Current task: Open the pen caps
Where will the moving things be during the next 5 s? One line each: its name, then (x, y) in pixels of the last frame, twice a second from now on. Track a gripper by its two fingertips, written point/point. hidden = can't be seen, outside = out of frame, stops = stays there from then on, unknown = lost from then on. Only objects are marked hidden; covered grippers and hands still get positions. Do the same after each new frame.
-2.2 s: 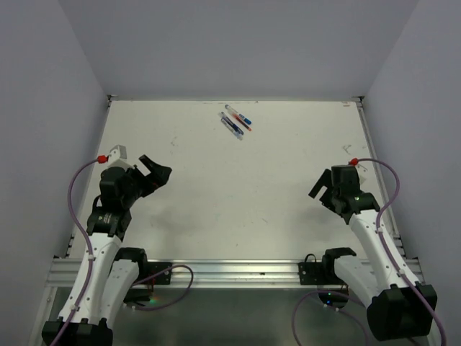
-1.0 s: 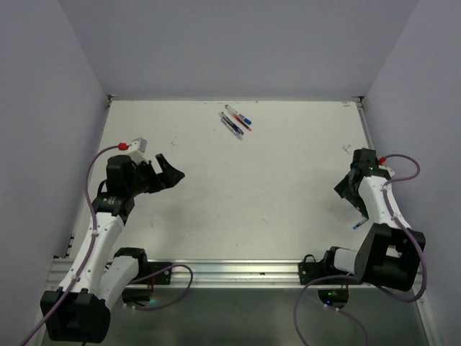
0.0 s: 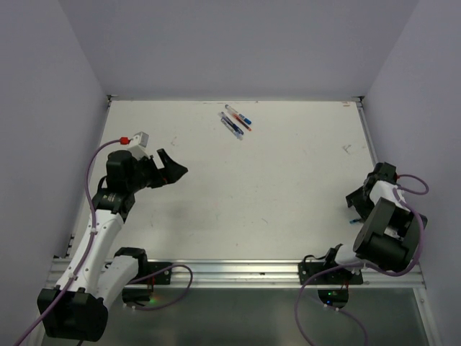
light blue pen: (364, 218) (362, 214) (360, 207) (333, 183) (249, 187) (228, 198) (225, 196) (224, 196) (223, 197) (225, 195) hidden
clear pen cap: hidden hidden hidden hidden (241, 174) (219, 183) (218, 182) (218, 182) (217, 182) (218, 175) (213, 163)
robot's left gripper: (168, 173)/(186, 169) (168, 173)/(186, 169) (168, 173)/(186, 168) (171, 172)/(188, 169) (196, 175)/(209, 173) (208, 178)/(220, 175) (215, 180)/(221, 178) (219, 179)/(220, 179) (219, 179)/(219, 179) (219, 161)/(219, 161) (209, 180)/(209, 180)
robot's right gripper: (350, 207)/(361, 221) (353, 209)/(359, 217) (355, 209)/(356, 211) (327, 188)/(328, 189) (249, 195)/(251, 195) (232, 206)/(234, 205) (228, 204)/(229, 203) (223, 206)/(231, 202) (224, 204)/(225, 204) (226, 215)/(227, 215) (263, 195)/(265, 195)

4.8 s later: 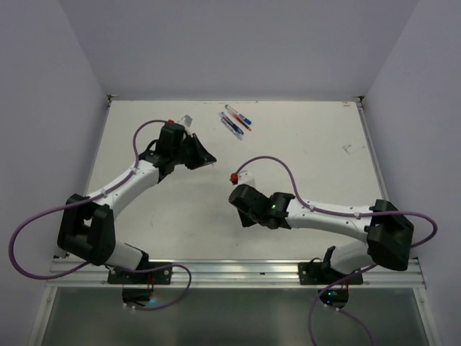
clear pen cap: (213, 163) hidden (215, 208) stops
robot's left gripper: (214, 160)/(214, 160) (210, 200)/(211, 200) (212, 208)/(212, 208) (213, 207)/(214, 207) (211, 206)/(217, 206) (198, 205)/(210, 204) (182, 191)/(202, 188) (149, 182)/(170, 178) (114, 165)/(139, 159) (115, 167)/(132, 166) (120, 173)/(134, 173)
robot's right gripper: (243, 216)/(244, 215) (274, 195)/(275, 195) (272, 201)/(273, 201) (270, 203)/(275, 202) (267, 204)/(277, 202) (266, 194)/(281, 191) (273, 179)/(299, 174) (254, 190)/(278, 183) (241, 207)/(262, 196) stops

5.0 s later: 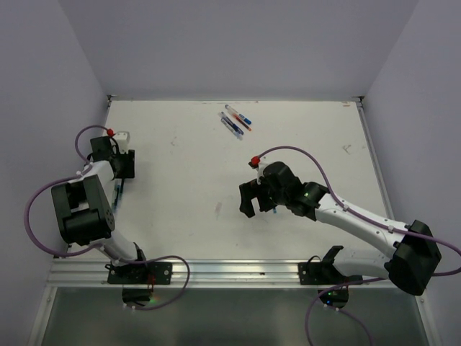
green pen: (121, 189) (121, 190) (127, 190) (127, 190) (162, 170) (182, 175) (201, 180) (215, 183) (223, 183) (233, 181) (231, 180)
clear pen cap: (120, 201) (120, 201) (128, 203) (124, 201) (159, 183) (179, 189) (198, 195) (213, 200) (222, 199) (231, 198) (229, 197)
robot's left gripper: (120, 173)/(133, 173) (123, 176)/(133, 176) (124, 176)/(128, 176) (133, 173)/(133, 173) (177, 148)/(177, 148) (199, 163)/(199, 163) (213, 163)/(213, 163) (219, 165)/(219, 165) (217, 164)/(222, 166) (212, 180)/(217, 194) (222, 194)/(222, 204)
robot's right gripper: (241, 209)/(261, 197) (241, 210)/(262, 199) (242, 210)/(262, 199) (245, 206)/(266, 195) (246, 204)/(268, 194) (227, 194)/(243, 188) (216, 188)/(228, 181) (211, 186)/(220, 181) (214, 185)/(215, 185) (231, 182)/(233, 181) (226, 182)/(227, 181)

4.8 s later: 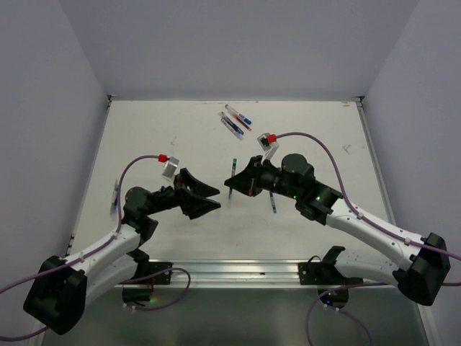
light blue pen: (272, 199) (272, 199) (272, 199) (272, 199) (272, 199) (272, 199) (272, 199) (272, 199) (272, 199) (267, 200) (259, 200)
green pen: (232, 180) (230, 180) (232, 178) (239, 173) (257, 171) (273, 181) (279, 193) (279, 196) stops
clear pen cap: (230, 197) (228, 197) (229, 195) (230, 189) hidden hidden hidden hidden hidden (209, 208) (209, 208)
robot's left gripper: (219, 191)/(220, 203) (230, 198)/(229, 206) (235, 200)/(235, 200) (231, 191)/(232, 191) (221, 206)/(221, 206) (206, 204)/(207, 205) (207, 208)/(208, 208) (208, 206)/(210, 207) (206, 205)/(211, 206) (189, 192)/(205, 193) (165, 180)/(189, 174)
robot's right gripper: (226, 181)/(227, 181) (224, 182)/(225, 181) (225, 179)/(226, 179) (232, 171)/(234, 171) (254, 145)/(256, 145) (274, 186)/(276, 186) (279, 196)/(281, 196) (279, 199)/(281, 199) (277, 199)/(280, 198) (273, 199)/(284, 197) (271, 186)/(296, 183)

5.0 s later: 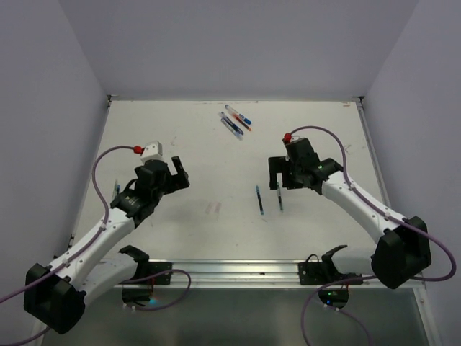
grey-white pen: (114, 195) hidden hidden (114, 195) (114, 195) (114, 195) (114, 195) (115, 195) (115, 195) (115, 193) (152, 177)
small clear pen cap: hidden hidden hidden (112, 208) (112, 208) (112, 208) (112, 208) (116, 207) (119, 206) (118, 204) (154, 189)
robot's left gripper: (161, 180)/(185, 174) (114, 192)/(137, 178) (105, 199)/(127, 186) (105, 186)/(121, 178) (108, 187)/(118, 182) (107, 184)/(117, 179) (109, 184)/(114, 182) (110, 184)/(113, 183) (110, 180)/(111, 180) (111, 179)/(112, 179) (128, 147)/(129, 147)
robot's right gripper: (271, 185)/(295, 183) (254, 205)/(275, 198) (247, 212)/(267, 202) (247, 215)/(265, 204) (247, 215)/(266, 204) (247, 215)/(266, 204) (247, 215)/(266, 204) (248, 215)/(267, 203) (249, 214)/(268, 203) stops

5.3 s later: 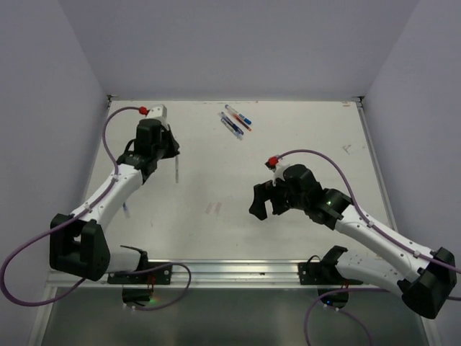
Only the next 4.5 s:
grey-white pen: (176, 167) (213, 179) (233, 186) (237, 189) (242, 186) (242, 178) (242, 177) (258, 156) (277, 172) (293, 188)
small clear pen cap: (177, 180) (212, 195) (230, 205) (235, 208) (239, 206) (239, 196) (238, 196) (238, 199) hidden hidden
robot's left gripper: (176, 145)/(177, 145) (224, 161)/(225, 161) (234, 166)/(235, 166) (237, 168)/(240, 168) (222, 174)/(228, 177) (233, 193)/(238, 198) (240, 199)/(241, 200) (241, 199)/(241, 199) (221, 199)/(221, 199) (194, 198)/(194, 198)
robot's right gripper: (250, 210)/(270, 199) (234, 201)/(247, 194) (227, 190)/(236, 186) (229, 188)/(230, 188) (236, 188)/(237, 188) (235, 178)/(236, 178) (235, 178)/(236, 178) (248, 160)/(250, 160) (274, 150)/(276, 151) (291, 186)/(293, 186)

